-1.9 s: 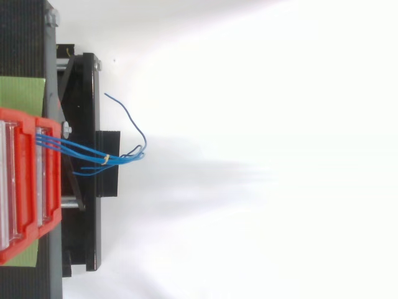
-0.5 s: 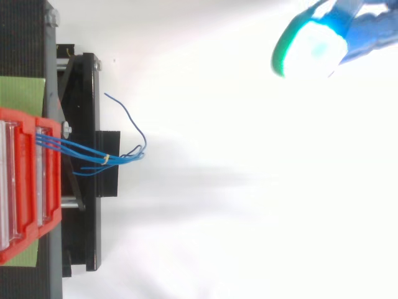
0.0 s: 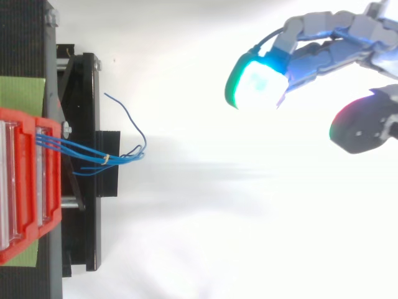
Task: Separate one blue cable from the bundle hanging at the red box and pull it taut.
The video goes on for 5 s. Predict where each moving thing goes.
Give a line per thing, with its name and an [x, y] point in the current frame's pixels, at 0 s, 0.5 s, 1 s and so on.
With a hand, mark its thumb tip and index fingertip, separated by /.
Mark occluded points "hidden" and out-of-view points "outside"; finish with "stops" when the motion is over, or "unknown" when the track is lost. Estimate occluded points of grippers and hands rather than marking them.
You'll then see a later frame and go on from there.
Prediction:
blue cable: [103, 154] [103, 154] [103, 154] [103, 154] [103, 154] [103, 154] [102, 156] [99, 166] [96, 173] [98, 170] [101, 167]
blue cable bundle with yellow tie: [104, 158] [104, 158] [104, 158] [104, 158] [104, 158] [104, 158] [104, 161] [101, 172] [99, 181] [100, 182] [103, 182]
five-fingered robot hand: [330, 131]/[246, 106] [251, 138]/[194, 111] [248, 137]/[191, 107] [209, 132]/[167, 112] [176, 132]/[145, 119] [159, 140]/[128, 128] [150, 153]/[113, 141] [142, 179]/[110, 164] [136, 195]/[107, 180] [126, 210]/[96, 193] [117, 218]/[91, 201]

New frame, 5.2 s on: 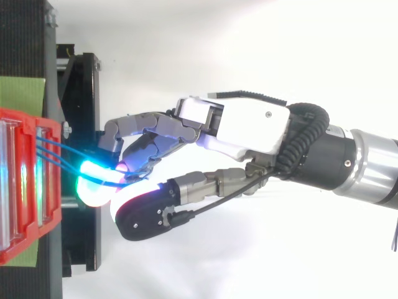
blue cable: [102, 167] [103, 166] [105, 165] [106, 163] [110, 158] [113, 151] [114, 146] [114, 146] [115, 148] [116, 149] [118, 140]
blue cable bundle with yellow tie: [104, 182] [105, 182] [107, 181] [109, 179] [112, 169] [116, 162] [116, 154] [116, 154] [116, 158] [116, 162] [121, 153]
five-fingered robot hand: [115, 217]/[92, 202] [116, 218]/[95, 203] [117, 219]/[98, 204] [116, 212]/[102, 203] [114, 190]/[108, 193] [119, 193]/[113, 184] [124, 183]/[116, 176] [118, 160]/[117, 170] [119, 164]/[117, 167] [125, 168]/[117, 163] [127, 125]/[123, 141]

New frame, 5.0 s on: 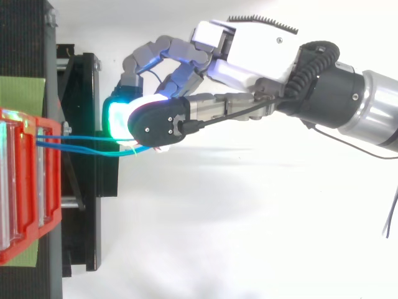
blue cable: [118, 140] [120, 144] [119, 151] [117, 155] [118, 158] [125, 154] [129, 143] [133, 128] [137, 113] [138, 94] [140, 89]
blue cable bundle with yellow tie: [121, 153] [123, 156] [120, 166] [117, 175] [117, 183] [117, 197] [120, 194] [126, 180] [131, 165] [134, 145] [135, 139]
five-fingered robot hand: [127, 125]/[123, 141] [138, 140]/[131, 146] [137, 154]/[128, 162] [130, 167]/[121, 182] [124, 192]/[116, 189] [123, 206]/[113, 190] [132, 204]/[119, 183] [145, 190]/[130, 167] [157, 176]/[142, 151] [153, 137]/[140, 130] [149, 113]/[139, 123]

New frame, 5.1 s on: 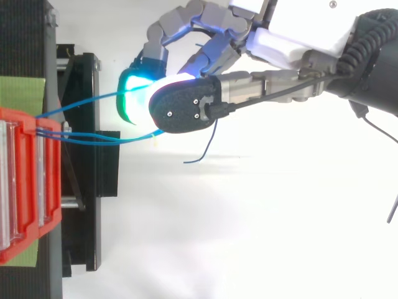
blue cable: [141, 88] [141, 83] [140, 81] [138, 86] [137, 90] [140, 82] [136, 97] [133, 112] [133, 119] [135, 124] [137, 132]
blue cable bundle with yellow tie: [135, 139] [131, 145] [131, 143] [131, 141] [131, 139] [132, 132] [133, 130] [133, 133] [133, 139] [134, 147] [134, 155]
five-fingered robot hand: [148, 108]/[139, 122] [147, 103]/[138, 117] [146, 100]/[136, 115] [146, 99]/[136, 114] [145, 98]/[135, 113] [151, 84]/[140, 102] [154, 76]/[142, 96] [155, 89]/[142, 99] [154, 111]/[140, 107] [150, 126]/[136, 119] [150, 139]/[138, 135]

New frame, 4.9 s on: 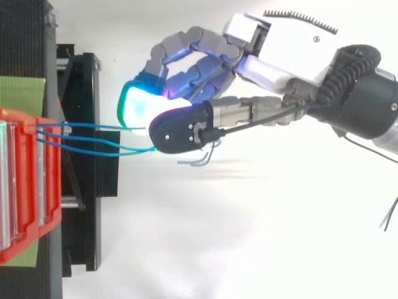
blue cable: [137, 128] [136, 149] [136, 149] [136, 147] [137, 146] [137, 145] [136, 152] [134, 157] [134, 155] [133, 153] [125, 150]
blue cable bundle with yellow tie: [134, 151] [132, 171] [131, 174] [132, 175] [132, 175] [132, 171] [132, 174] [128, 181] [121, 188] [114, 194] [106, 186]
five-fingered robot hand: [147, 133]/[136, 130] [159, 165]/[146, 156] [154, 164]/[143, 156] [150, 161]/[141, 158] [146, 159]/[140, 161] [146, 160]/[139, 159] [146, 168]/[139, 158] [150, 176]/[141, 159] [154, 185]/[142, 162] [158, 194]/[142, 164] [165, 189]/[148, 161]

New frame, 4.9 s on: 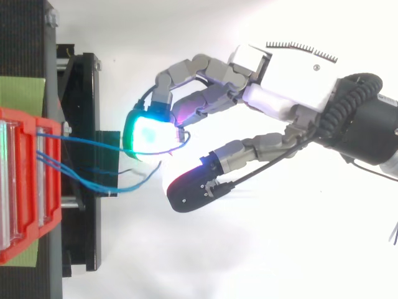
blue cable: [124, 151] [127, 145] [129, 145] [129, 146] [130, 147] [131, 146] [132, 145] [134, 144] stops
blue cable bundle with yellow tie: [106, 184] [105, 193] [105, 190] [106, 189] [106, 189] [106, 189] [106, 190] [105, 187] [103, 183] stops
five-fingered robot hand: [166, 192]/[149, 161] [159, 173]/[148, 161] [162, 176]/[145, 161] [158, 158]/[147, 161] [154, 144]/[149, 161] [155, 146]/[151, 162] [155, 148]/[154, 162] [159, 148]/[157, 161] [160, 146]/[160, 158] [164, 152]/[161, 160] [165, 161]/[161, 160]

